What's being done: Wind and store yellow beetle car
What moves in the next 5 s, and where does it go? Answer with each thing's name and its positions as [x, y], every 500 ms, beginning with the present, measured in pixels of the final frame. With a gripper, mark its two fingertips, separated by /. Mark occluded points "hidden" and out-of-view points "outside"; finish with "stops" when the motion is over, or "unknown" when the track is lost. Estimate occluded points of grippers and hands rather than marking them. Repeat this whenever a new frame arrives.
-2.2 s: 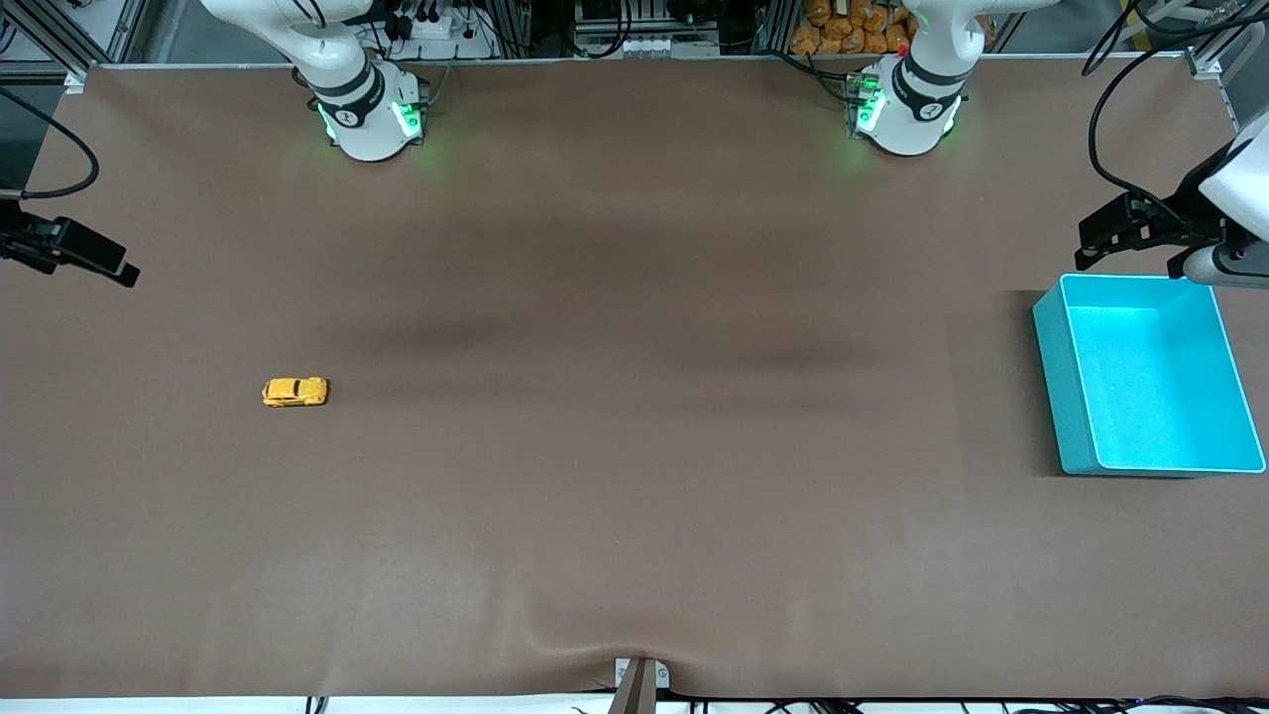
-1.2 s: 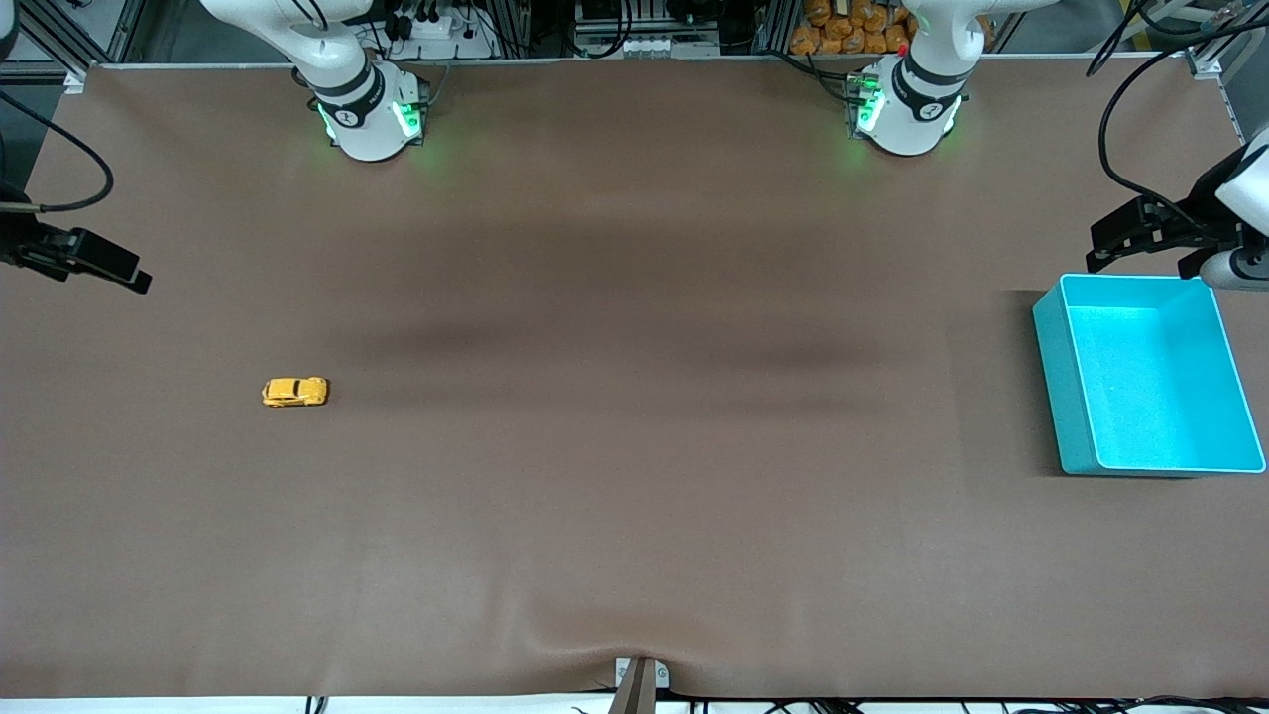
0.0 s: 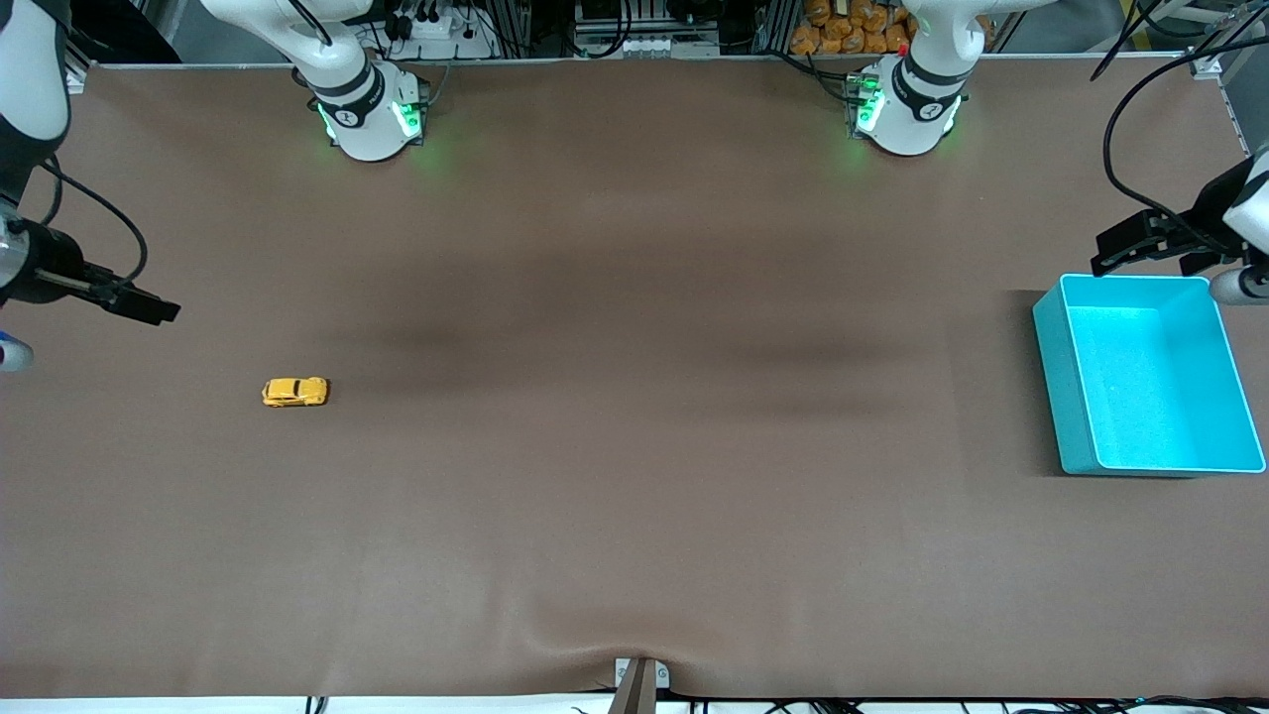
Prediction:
robot's left gripper: [1098, 269]/[1178, 268] [1067, 269]/[1147, 271] [1051, 266]/[1131, 270] [1045, 248]/[1125, 253] [1023, 228]/[1104, 236] [1010, 226]/[1091, 235] stops
robot's right gripper: [111, 279]/[173, 311] [140, 307]/[190, 350] [179, 336]/[205, 392] [208, 344]/[217, 403] [240, 351]/[238, 409] [249, 365]/[243, 421] [265, 373]/[260, 426] [272, 371]/[266, 423] [280, 369]/[275, 416] [290, 368]/[286, 411] [292, 369]/[288, 407]

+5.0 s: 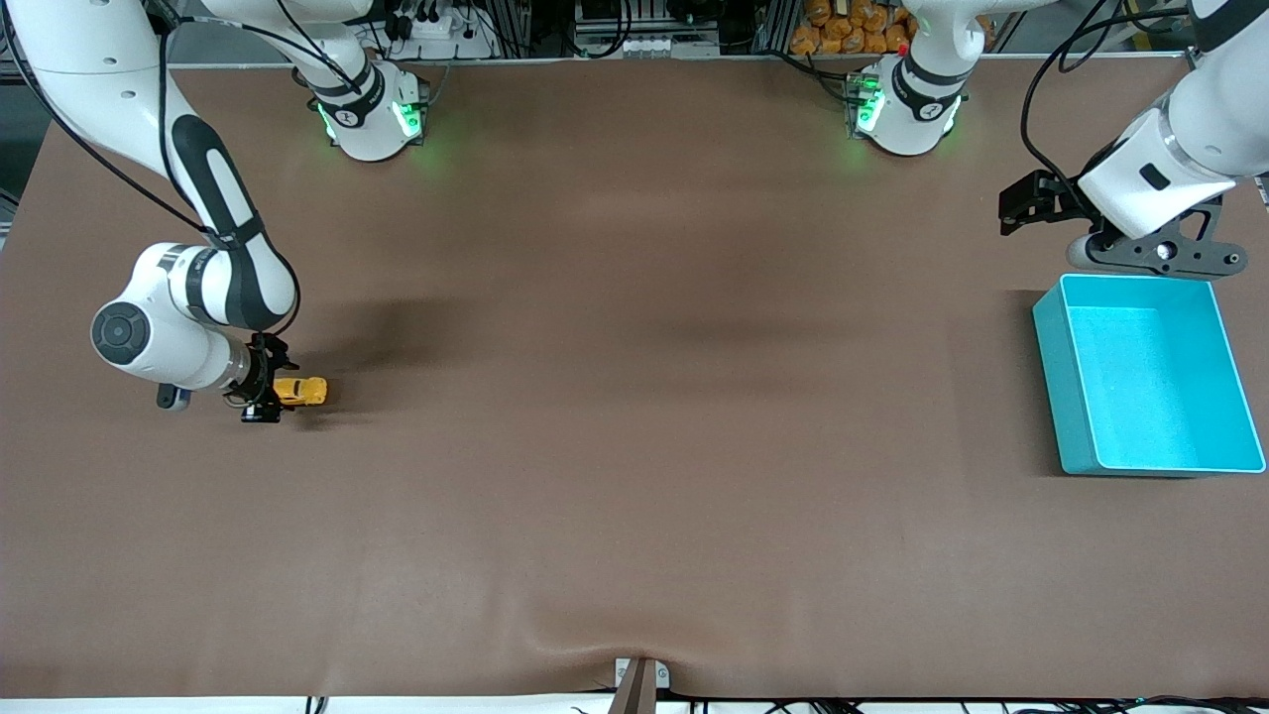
yellow beetle toy car: [295, 391] [295, 391] [295, 391] [295, 391] [295, 391] [289, 391] [280, 391] [272, 391] [265, 391] [252, 391] [235, 391]
robot's right gripper: [292, 369]/[288, 408] [292, 372]/[288, 408] [293, 375]/[289, 405] [291, 377]/[288, 402] [291, 379]/[288, 401] [288, 380]/[285, 401] [280, 380]/[276, 401] [267, 380]/[263, 401] [260, 380]/[257, 401] [249, 381]/[246, 401] [234, 381]/[231, 402]

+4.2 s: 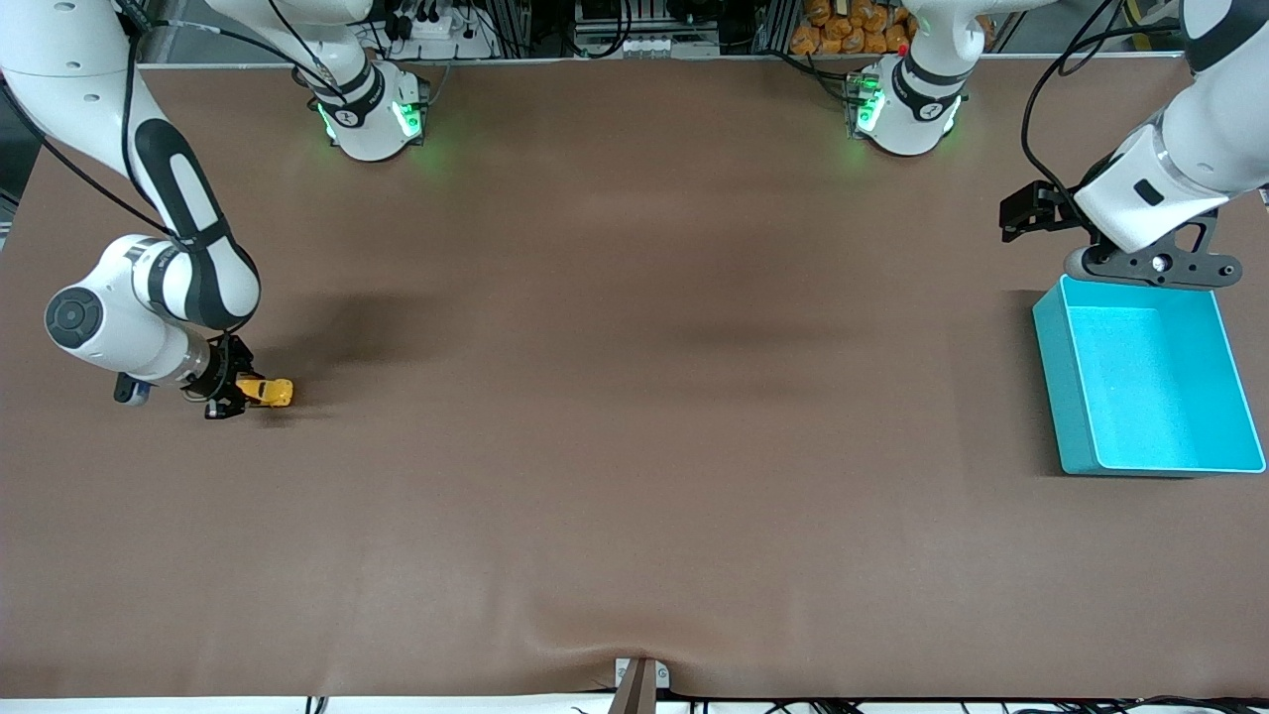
yellow beetle toy car: [262, 391] [245, 391] [228, 391] [214, 391] [213, 391] [211, 392] [224, 392] [337, 386] [573, 367] [808, 333] [923, 311]
robot's right gripper: [258, 380]/[255, 401] [242, 381]/[238, 402] [223, 381]/[220, 402] [207, 382]/[204, 403] [203, 383]/[200, 403] [203, 383]/[200, 403] [211, 371]/[208, 409] [161, 359]/[159, 414] [134, 346]/[135, 405] [98, 319]/[109, 378] [64, 296]/[93, 351]

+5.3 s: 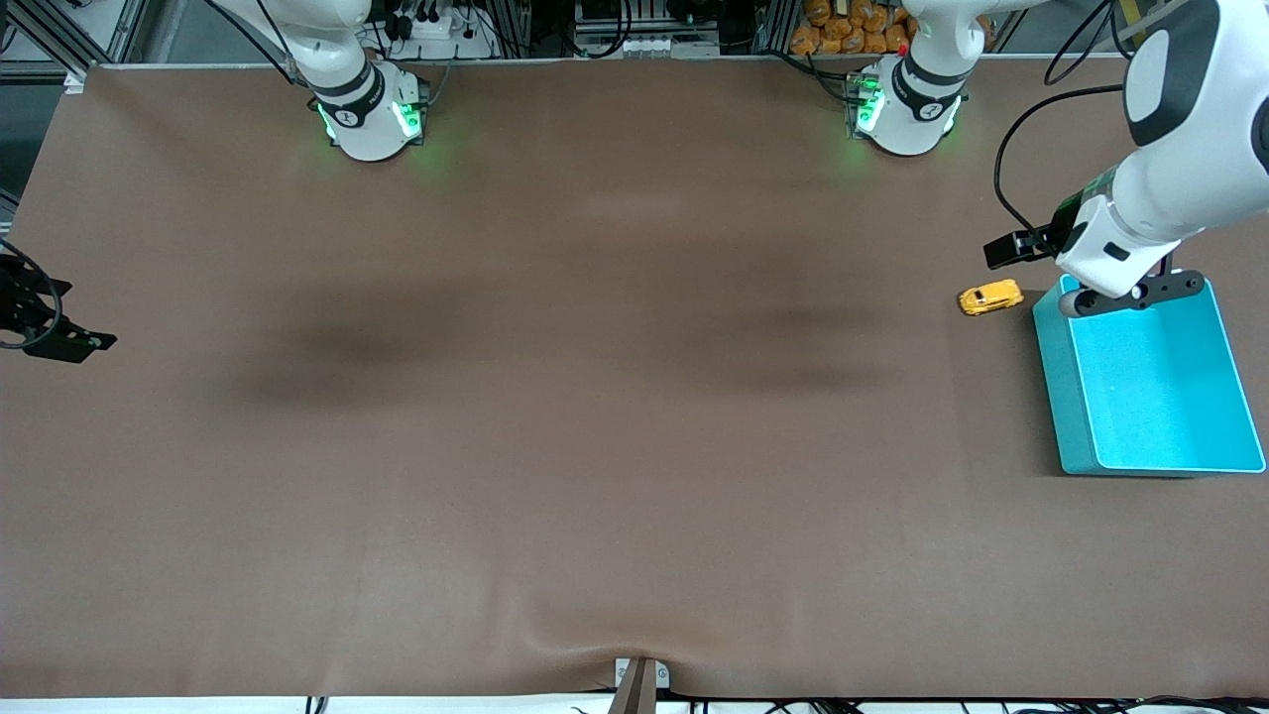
robot's left gripper: [994, 261]/[1062, 247] [975, 267]/[1029, 236] [978, 286]/[1013, 242] [1047, 303]/[1057, 252] [1019, 309]/[1018, 260] [1019, 317]/[1012, 270] [1020, 319]/[1010, 274] [1010, 318]/[1001, 273] [1003, 310]/[998, 286] [990, 312]/[987, 288] [969, 305]/[969, 280]
robot's right gripper: [69, 292]/[111, 340] [67, 283]/[123, 314] [87, 279]/[150, 288] [82, 249]/[157, 242] [66, 223]/[145, 209] [47, 240]/[134, 227] stops

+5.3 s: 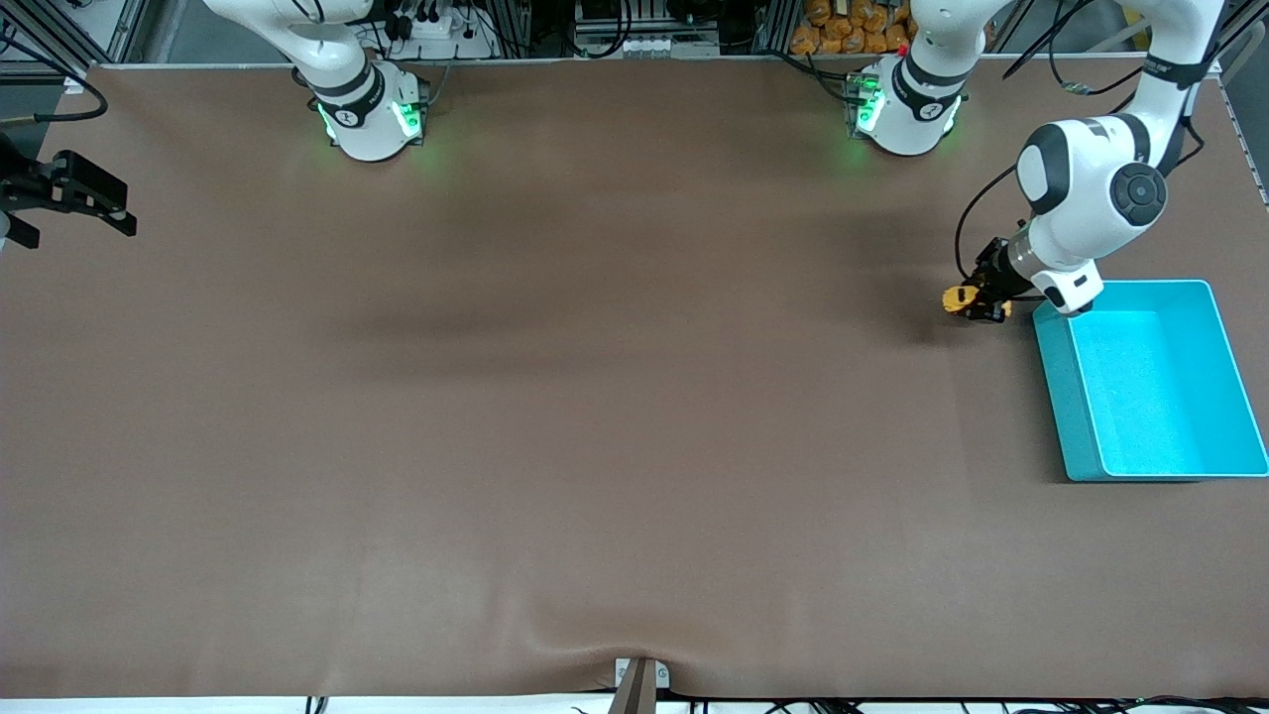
yellow beetle toy car: [978, 301] [1041, 327] [1114, 345] [1162, 357] [1190, 367] [1175, 355] [1161, 354] [1153, 360] [1146, 364] stops
robot's left gripper: [965, 313]/[967, 288] [1022, 336]/[1030, 310] [1096, 348]/[1112, 327] [1136, 353]/[1163, 337] [1161, 354]/[1193, 347] [1161, 333]/[1191, 332] [1139, 338]/[1170, 339] [1137, 345]/[1167, 345] [1131, 347]/[1162, 348] [1132, 353]/[1177, 356] [1162, 358]/[1233, 363]

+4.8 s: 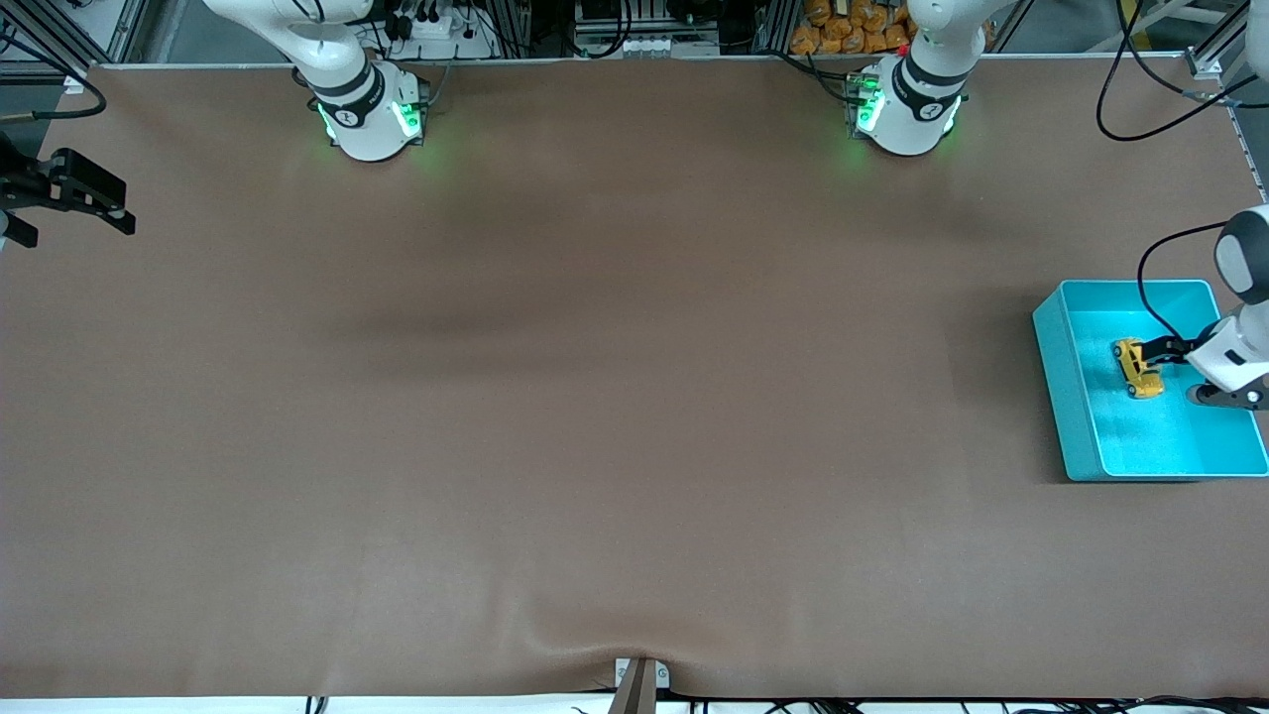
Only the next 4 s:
robot's left gripper: [1151, 362]/[1217, 366] [1154, 352]/[1228, 356] [1110, 335]/[1188, 337] [1069, 292]/[1152, 292] [1086, 245]/[1172, 251] [1095, 231]/[1182, 235] [1111, 214]/[1202, 216] stops

